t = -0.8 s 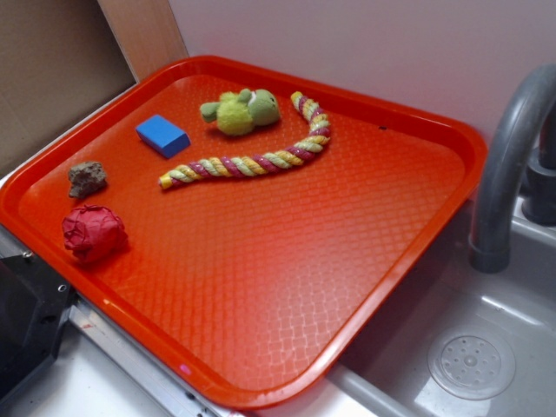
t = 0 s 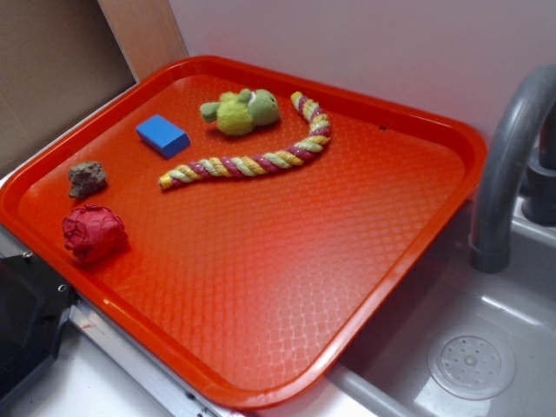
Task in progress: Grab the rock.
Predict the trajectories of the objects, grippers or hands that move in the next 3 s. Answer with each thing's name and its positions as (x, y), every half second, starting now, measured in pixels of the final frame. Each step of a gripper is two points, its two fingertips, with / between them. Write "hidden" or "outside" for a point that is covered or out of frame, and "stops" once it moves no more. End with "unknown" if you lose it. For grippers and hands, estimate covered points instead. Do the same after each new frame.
brown rock: (87, 179) (87, 179) (87, 179) (87, 179) (87, 179) (83, 175) (77, 169)
robot's right gripper: outside (38, 39)/(36, 68) (58, 80)/(63, 112) (73, 116)/(78, 151) (80, 148)/(84, 185) (96, 161)/(100, 192) (85, 149)/(93, 175)

